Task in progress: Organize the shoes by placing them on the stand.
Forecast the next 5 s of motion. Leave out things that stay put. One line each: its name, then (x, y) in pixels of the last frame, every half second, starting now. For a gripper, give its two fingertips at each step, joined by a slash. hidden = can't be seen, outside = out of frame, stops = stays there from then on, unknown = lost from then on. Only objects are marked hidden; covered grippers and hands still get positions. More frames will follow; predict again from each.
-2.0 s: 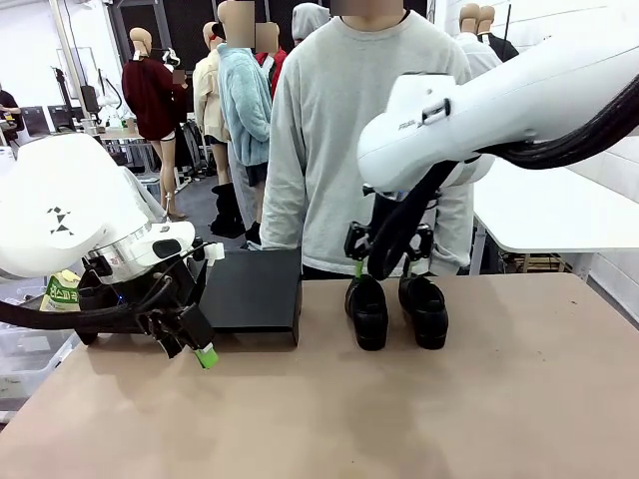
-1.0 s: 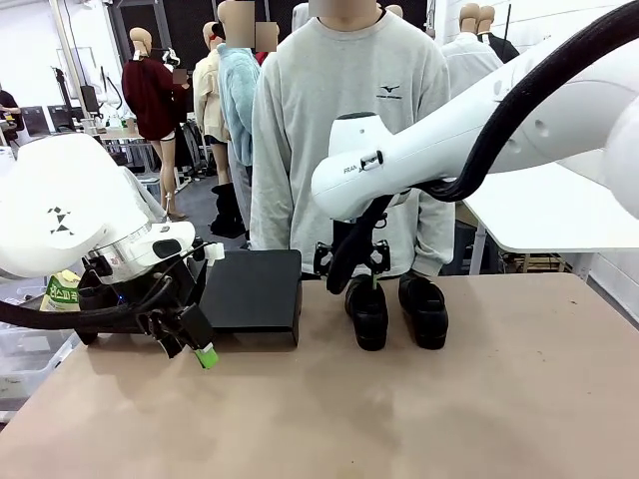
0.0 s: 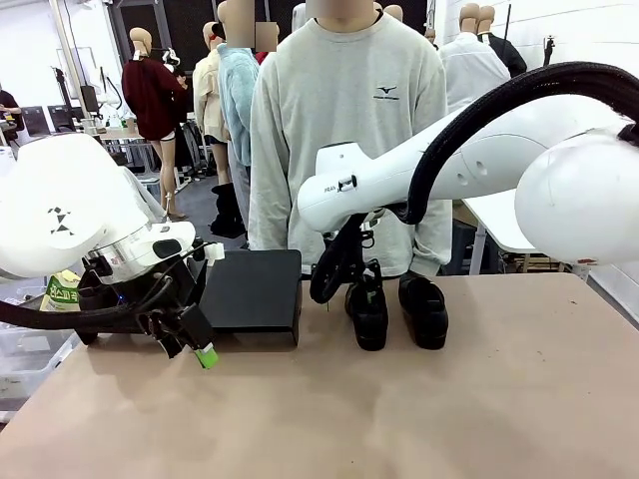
black leather shoe: (366, 311) (366, 311) (363, 308) (363, 303) (362, 331) (356, 375) (353, 384) stops
robot's right gripper: (368, 306)/(328, 308) (355, 310)/(337, 311) (348, 313)/(348, 313) (343, 293)/(343, 293) (341, 349)/(341, 349) (335, 378)/(335, 378) (339, 381)/(320, 383) (350, 361)/(303, 362) (352, 352)/(296, 352) (352, 352)/(297, 353) (370, 309)/(314, 310)

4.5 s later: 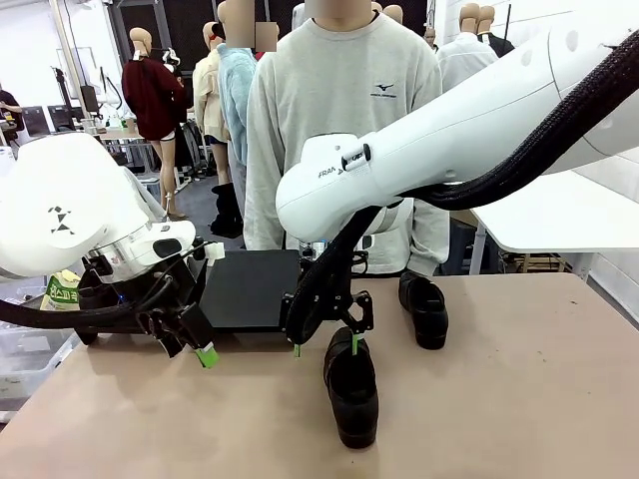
black leather shoe: (351, 387) (351, 387) (351, 387) (351, 387) (351, 387) (351, 387) (351, 387) (351, 387) (351, 387) (352, 388) (351, 367)
robot's left gripper: (211, 364)/(178, 353) (210, 364)/(178, 353) (250, 388)/(213, 375) (337, 370)/(292, 371) (343, 362)/(297, 365) (342, 353)/(294, 364) (353, 373)/(303, 384) (349, 386)/(301, 394) (345, 402)/(318, 405) (336, 401)/(332, 402) (340, 394)/(338, 395)
robot's right gripper: (352, 352)/(297, 353) (370, 309)/(314, 310) (464, 303)/(409, 296) (476, 321)/(425, 306) stops

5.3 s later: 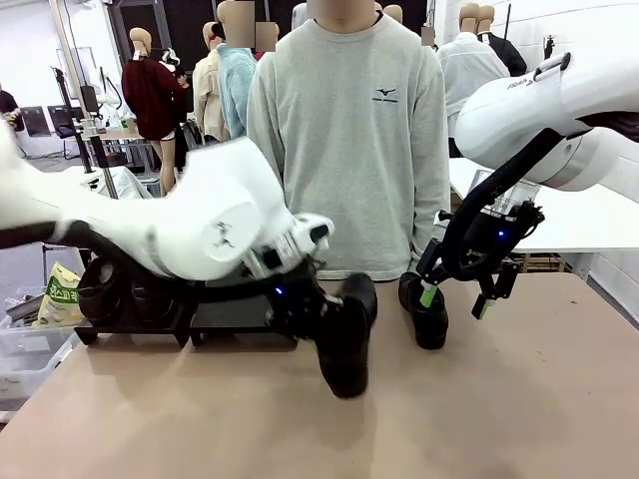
black leather shoe: (347, 334) (263, 279) (211, 248) (209, 253) (209, 256) (212, 262) (217, 270) (221, 277) stops
robot's left gripper: (324, 347)/(322, 347) (212, 274)/(210, 274) (187, 270)/(186, 271) (179, 280)/(177, 280) (186, 271)/(184, 271) (191, 274)/(189, 274) (199, 284)/(197, 284) (201, 287)/(199, 287) (208, 287)/(195, 289) (217, 279)/(186, 284) (206, 274)/(163, 281)

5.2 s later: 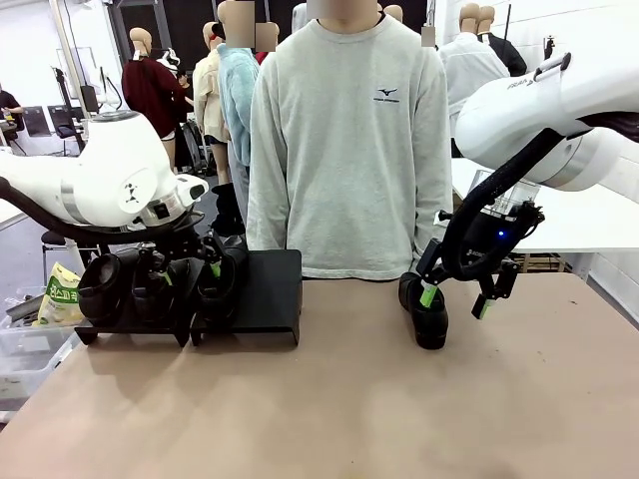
robot's left gripper: (215, 273)/(174, 280) (218, 274)/(177, 280) (228, 270)/(185, 270) (257, 302)/(207, 305) (261, 300)/(208, 312) stops
robot's right gripper: (476, 318)/(424, 305) (476, 318)/(424, 305) (476, 318)/(424, 305) (476, 318)/(424, 305) (476, 318)/(424, 305) (476, 318)/(424, 305) (475, 305)/(422, 295) (438, 279)/(392, 273) (427, 298)/(384, 295) (425, 304)/(384, 304) (413, 310)/(394, 310)

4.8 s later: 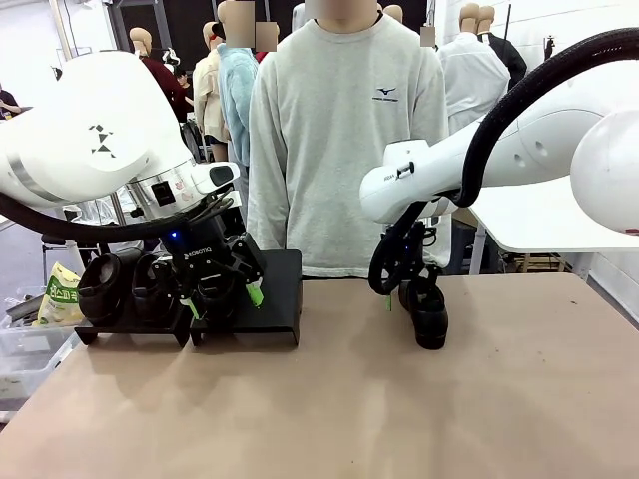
black leather shoe: (424, 310) (422, 308) (420, 305) (411, 308) (404, 336) (405, 357) (401, 376) (391, 392) (385, 399) (381, 400) (378, 401)
robot's right gripper: (417, 308)/(389, 308) (407, 312)/(403, 312) (408, 303)/(408, 303) (394, 302)/(394, 302) (383, 333)/(383, 333) (383, 339)/(383, 339) (387, 381)/(387, 381) (374, 397)/(374, 397) (360, 404)/(359, 404) (369, 389)/(337, 392) (378, 374)/(321, 377)

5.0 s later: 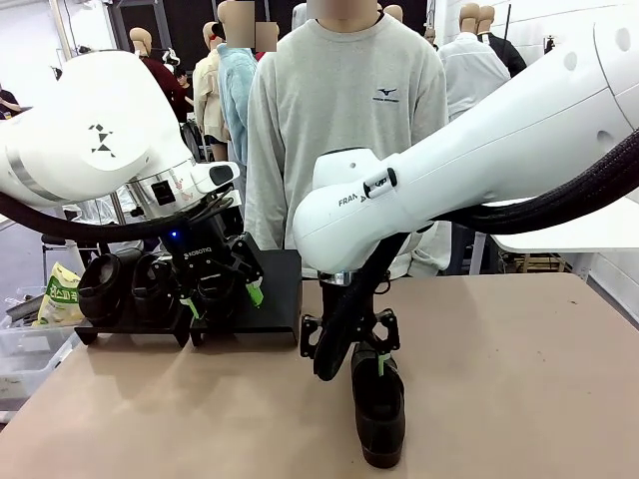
robot's left gripper: (257, 302)/(204, 313) (257, 302)/(204, 313) (257, 302)/(204, 313) (257, 302)/(204, 313) (257, 302)/(204, 313) (315, 341)/(257, 349) (334, 365)/(279, 372) (361, 371)/(306, 375) (372, 381)/(317, 383) (372, 397)/(318, 401) (363, 421)/(323, 422)
robot's right gripper: (378, 374)/(321, 377) (379, 375)/(322, 378) (379, 373)/(321, 376) (399, 332)/(338, 332) (521, 332)/(460, 327) (546, 335)/(489, 329) stops

